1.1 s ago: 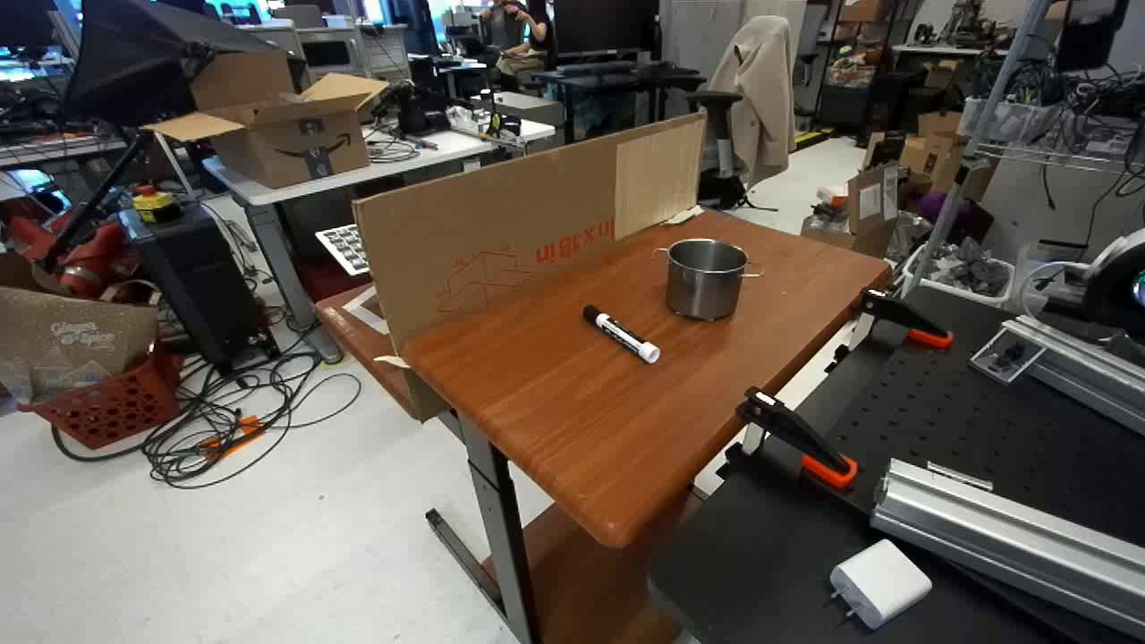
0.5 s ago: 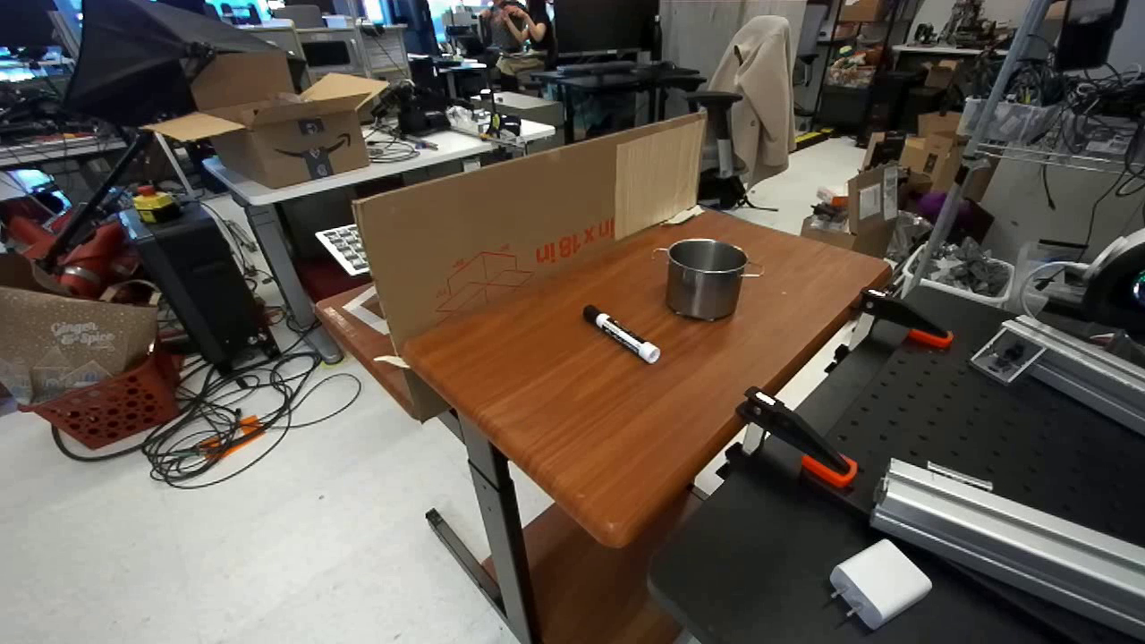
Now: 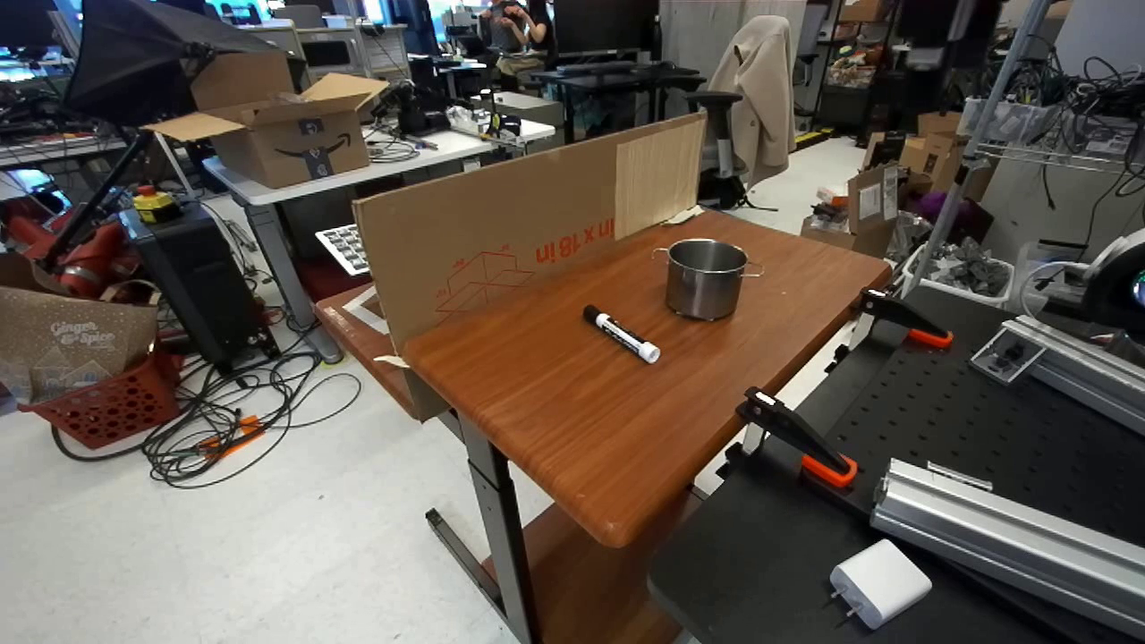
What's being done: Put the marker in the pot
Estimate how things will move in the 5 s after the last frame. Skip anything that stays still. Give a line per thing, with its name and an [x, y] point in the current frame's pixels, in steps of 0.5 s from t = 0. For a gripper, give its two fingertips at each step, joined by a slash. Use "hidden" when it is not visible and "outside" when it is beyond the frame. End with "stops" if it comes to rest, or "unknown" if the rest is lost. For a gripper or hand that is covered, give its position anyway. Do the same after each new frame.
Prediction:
black and white marker: [621, 334] [621, 334] [621, 334] [621, 334] [621, 334] [621, 334] [612, 340] [602, 327] [643, 267] [687, 197] [701, 190]
gripper: [964, 63]/[922, 102] [780, 132]/[721, 159] [681, 214]/[620, 237] [633, 268]/[571, 291] [619, 296]/[557, 320] [618, 313]/[565, 335] [595, 323]/[575, 331] [583, 309]/[570, 314] [633, 241]/[619, 246] [685, 149]/[671, 153] [697, 161]/[681, 163]

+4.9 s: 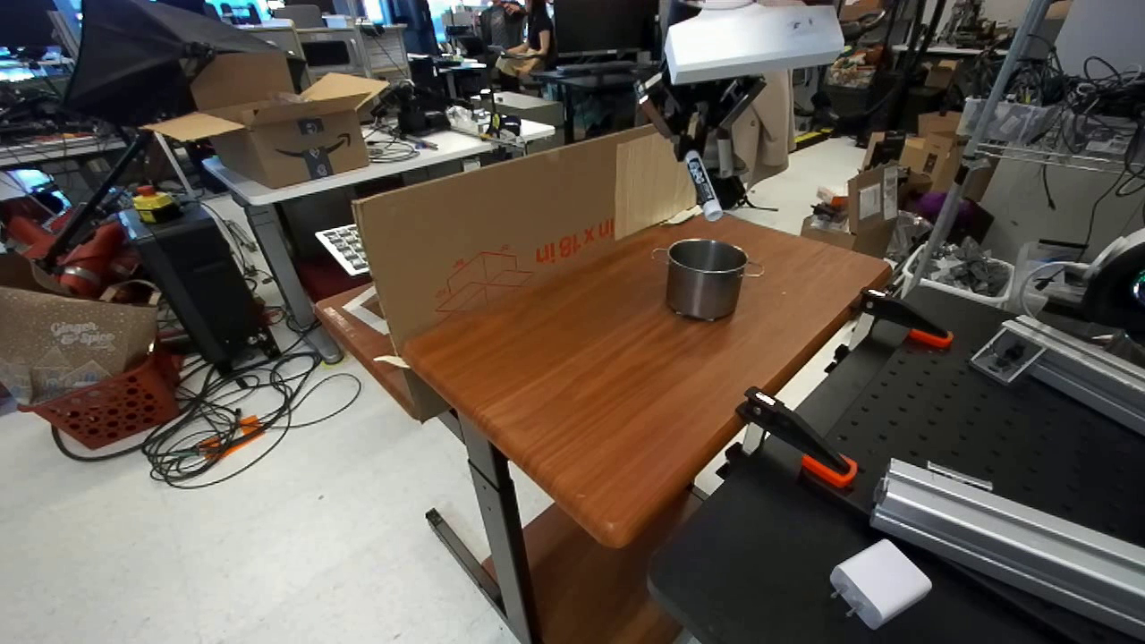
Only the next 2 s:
black and white marker: [699, 181] [703, 216] [705, 243] [705, 251] [705, 256]
gripper: [695, 153]/[680, 155] [702, 186]/[687, 188] [705, 215]/[691, 217] [714, 220]/[677, 224] [720, 195]/[649, 202]

